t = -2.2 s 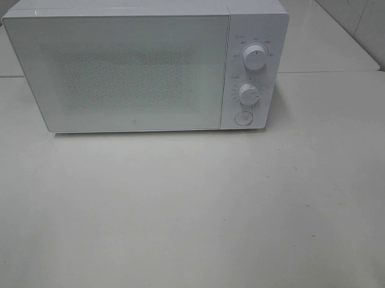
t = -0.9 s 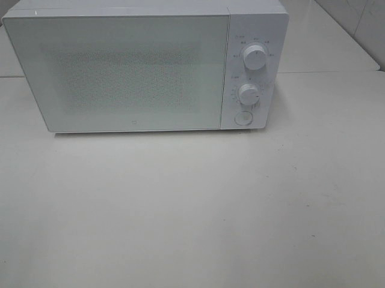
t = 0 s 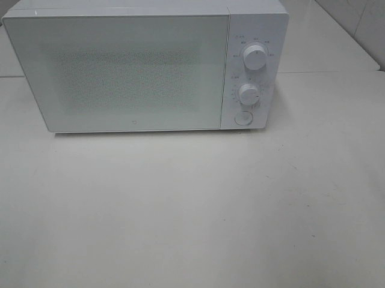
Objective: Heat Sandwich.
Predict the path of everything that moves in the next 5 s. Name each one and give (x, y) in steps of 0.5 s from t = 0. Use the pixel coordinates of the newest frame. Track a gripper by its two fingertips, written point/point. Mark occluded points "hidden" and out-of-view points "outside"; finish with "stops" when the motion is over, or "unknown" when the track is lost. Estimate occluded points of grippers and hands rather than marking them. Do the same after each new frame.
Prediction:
black robot gripper: outside (368, 35)/(372, 34) (330, 78)/(333, 77) (276, 118)/(279, 117) (256, 131)/(260, 130) (261, 132)/(264, 134) (263, 133)/(264, 136) (256, 126)/(256, 130) (249, 120)/(249, 123) (245, 117)/(245, 121) (243, 116)/(243, 120)

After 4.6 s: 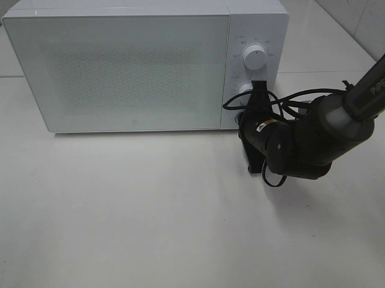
white microwave door: (123, 73) (123, 73) (111, 105) (72, 128) (64, 136) stops
black robot gripper: (244, 117)/(244, 121) (242, 116)/(242, 119) (242, 116)/(242, 119) (242, 116)/(242, 119) (241, 114)/(241, 118) (245, 129)/(246, 132) (253, 138)/(255, 141) (265, 137)/(268, 140) (274, 133)/(278, 139) (265, 122)/(272, 134) (236, 105)/(246, 124)

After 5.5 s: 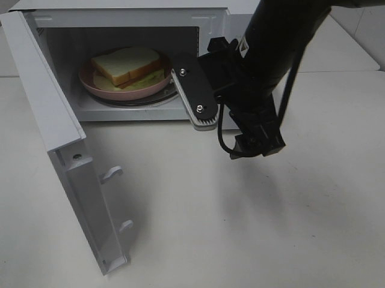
pink plate with sandwich: (126, 74) (126, 74) (126, 74) (126, 74) (126, 74) (126, 74) (126, 72) (130, 71) (132, 75) (133, 77) (131, 80)
black robot gripper: (208, 87)/(220, 114) (174, 69)/(183, 99) (152, 66)/(158, 95) (141, 69)/(146, 97) (137, 69)/(140, 96) (135, 73)/(138, 95) (135, 84)/(137, 93) (134, 87)/(135, 93) (134, 89)/(135, 95) (136, 88)/(138, 94) (139, 89)/(141, 95)

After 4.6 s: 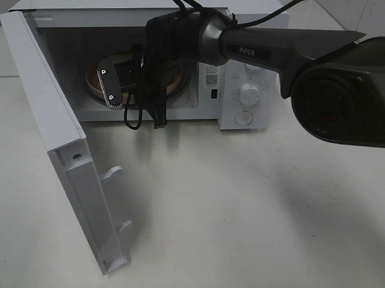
pink plate with sandwich: (134, 77) (131, 81) (129, 82) (135, 84) (142, 91) (153, 100) (176, 111) (208, 122) (254, 134) (302, 140) (344, 133)
black robot gripper: (137, 88)/(138, 94) (140, 89)/(142, 95) (146, 90)/(149, 96) (156, 93)/(160, 99) (167, 102)/(171, 108) (182, 113)/(186, 119) (210, 129)/(215, 136) (244, 148)/(249, 158) (285, 174)/(292, 187) (330, 192)/(338, 209) (363, 185)/(369, 202)

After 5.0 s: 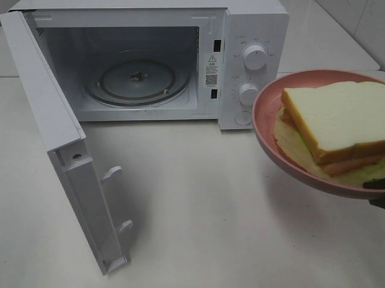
pink plate with sandwich: (344, 133) (384, 128) (384, 138) hidden hidden hidden (384, 201) (384, 199) (384, 196) (384, 193) (384, 192)
black robot gripper: (363, 185)/(369, 202) outside outside (384, 174)/(384, 181) (384, 172)/(384, 179) (384, 173)/(384, 181) (384, 183)/(383, 191) (381, 187)/(378, 195) (376, 187)/(372, 195) (373, 184)/(364, 196) (377, 176)/(357, 195)

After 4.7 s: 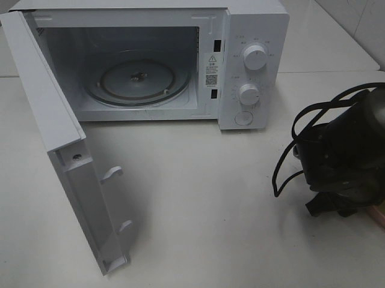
black robot gripper: (376, 182)/(360, 198) (378, 174)/(356, 193) (380, 166)/(352, 188) (384, 161)/(374, 184) outside outside outside outside outside outside outside

